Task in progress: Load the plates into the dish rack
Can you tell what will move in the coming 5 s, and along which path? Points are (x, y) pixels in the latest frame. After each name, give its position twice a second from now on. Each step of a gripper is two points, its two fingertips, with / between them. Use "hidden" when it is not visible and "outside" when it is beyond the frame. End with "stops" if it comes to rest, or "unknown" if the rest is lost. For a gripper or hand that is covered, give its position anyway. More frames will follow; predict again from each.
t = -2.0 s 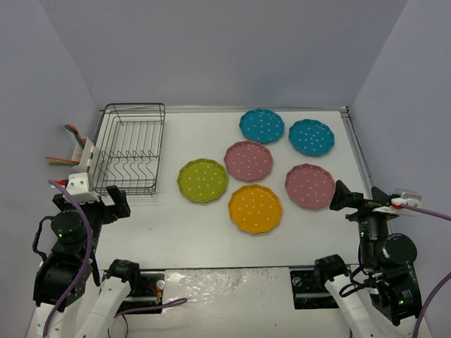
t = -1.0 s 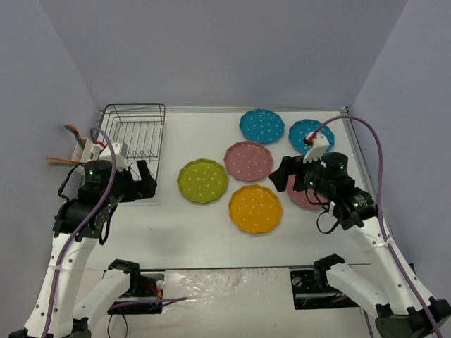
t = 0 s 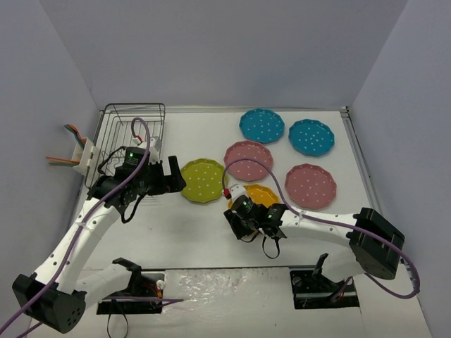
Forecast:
orange polka-dot plate: (255, 209) (255, 209) (255, 209) (259, 212) (257, 214) (258, 214) (260, 213) (261, 214) (260, 211) (228, 189) (170, 156)
robot's left gripper: (158, 186)/(184, 183) (165, 186)/(191, 183) (170, 197)/(194, 193) (183, 202)/(207, 197) (201, 207)/(224, 200) (219, 205)/(241, 196) (229, 210)/(247, 201) (241, 214)/(252, 208) (245, 210)/(249, 208) (221, 193)/(226, 192) (137, 148)/(144, 148)
robot's right gripper: (235, 230)/(245, 222) (237, 232)/(247, 226) (241, 232)/(246, 228) (239, 233)/(243, 231) (237, 221)/(239, 219) (237, 220)/(239, 219) (240, 216)/(242, 215) (241, 215)/(243, 214) (239, 216)/(250, 210) (234, 199)/(260, 187) (233, 196)/(260, 182)

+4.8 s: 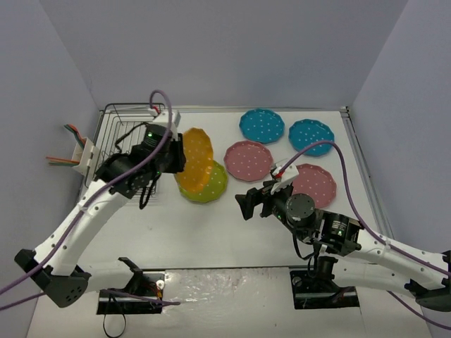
orange polka-dot plate: (194, 161) (122, 147) (102, 142) (100, 138) (103, 143) (106, 152) (105, 158) stops
robot's left gripper: (176, 158)/(182, 158) (96, 142)/(103, 144) (85, 140)/(92, 141) (81, 132)/(88, 133) (89, 142)/(95, 143) (92, 151)/(98, 151) (86, 150)/(96, 151) (70, 145)/(97, 138) (103, 163)/(129, 151) (133, 190)/(157, 179) (154, 207)/(177, 196)
robot's right gripper: (236, 195)/(263, 182) (217, 205)/(241, 188) (210, 211)/(231, 193) (208, 209)/(229, 192) (209, 211)/(229, 194) (211, 213)/(230, 196) (213, 214)/(232, 198) (210, 211)/(228, 192) (201, 215)/(211, 194) (208, 207)/(214, 193) (211, 209)/(212, 206)

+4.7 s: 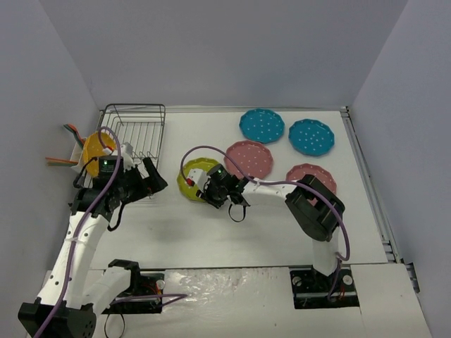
green polka-dot plate: (202, 180) (212, 190) (223, 199) (224, 199) (225, 198) (221, 192) (208, 178) (172, 158) (117, 140) (108, 144) (111, 157)
robot's left gripper: (141, 193)/(165, 184) (164, 212)/(187, 200) (183, 209)/(202, 193) (194, 209)/(210, 192) (206, 203)/(212, 196) (207, 200)/(211, 197) (193, 185)/(198, 184) (145, 140)/(151, 140) (94, 123)/(100, 124) (90, 130)/(96, 132) (98, 148)/(103, 149)
robot's right gripper: (208, 203)/(211, 197) (213, 221)/(214, 218) (213, 217)/(215, 216) (213, 216)/(215, 215) (214, 215)/(215, 213) (213, 215)/(221, 206) (224, 206)/(242, 189) (234, 198)/(256, 182) stops

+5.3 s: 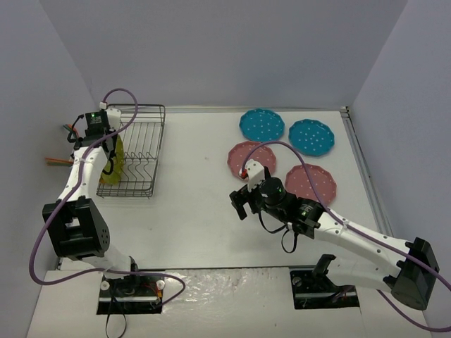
pink polka-dot plate: (252, 161) (252, 161) (252, 160) (252, 161) (250, 162) (247, 184) (245, 199) (245, 200) (246, 199) (242, 195) (173, 164)
robot's left gripper: (98, 151)/(104, 152) (87, 146)/(103, 147) (82, 141)/(111, 131) (121, 162)/(146, 150) (154, 177)/(179, 168) (164, 185)/(189, 176) (186, 196)/(208, 185) (211, 199)/(231, 187) (227, 201)/(234, 196) (229, 193)/(233, 191) (182, 153)/(187, 152)
robot's right gripper: (233, 202)/(253, 186) (232, 202)/(253, 186) (238, 191)/(258, 179) (239, 184)/(254, 175) (239, 183)/(246, 179) (225, 197)/(227, 195) (224, 205)/(226, 204) (223, 207)/(225, 205) (224, 206)/(225, 204) (220, 205)/(236, 192) (232, 190)/(256, 175)

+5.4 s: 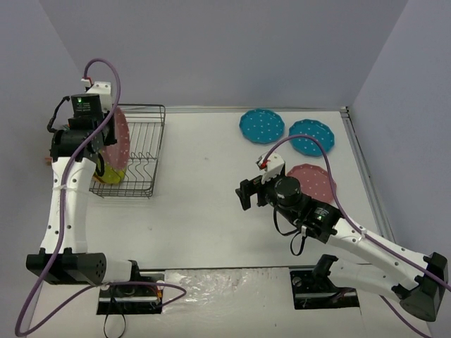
pink polka-dot plate: (116, 139) (113, 150) (118, 157) stops
pink polka-dot plate: (310, 187) (310, 187) (310, 187) (310, 187) (311, 187) (306, 190) (266, 201) (251, 204) stops
robot's left gripper: (102, 134)/(110, 134) (100, 143)/(106, 145) (109, 150)/(115, 151) (98, 145)/(114, 147) (88, 139)/(117, 135) (91, 151)/(121, 141) (124, 162)/(150, 153) (151, 177)/(176, 170) (168, 189)/(192, 182) (179, 195)/(202, 187) (204, 199)/(224, 189)
robot's right gripper: (236, 189)/(261, 176) (242, 190)/(267, 178) (245, 190)/(269, 180) (260, 185)/(286, 183) (270, 191)/(295, 194) (268, 195)/(289, 196) (228, 202)/(239, 198) (219, 210)/(231, 205) (225, 219)/(233, 215) (228, 216)/(230, 214) (230, 207)/(232, 206)

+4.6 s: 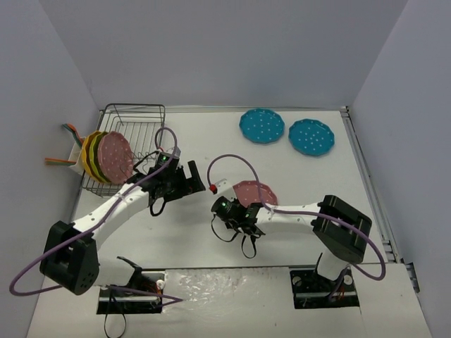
pink polka-dot plate: (252, 204) (252, 203) (253, 202) (254, 201) (249, 199) (206, 160) (136, 150) (120, 151) stops
robot's left gripper: (181, 196)/(204, 188) (207, 198)/(227, 188) (222, 204)/(242, 192) (234, 200)/(240, 196) (234, 198)/(238, 196) (204, 159)/(209, 159) (112, 139)/(119, 140) (101, 141)/(107, 142) stops
robot's right gripper: (229, 216)/(232, 215) (230, 208)/(232, 207) (230, 207)/(232, 206) (232, 205)/(234, 204) (226, 203)/(243, 195) (235, 186)/(263, 177) (239, 185)/(267, 176) (241, 184)/(268, 175) (243, 187)/(270, 178) stops

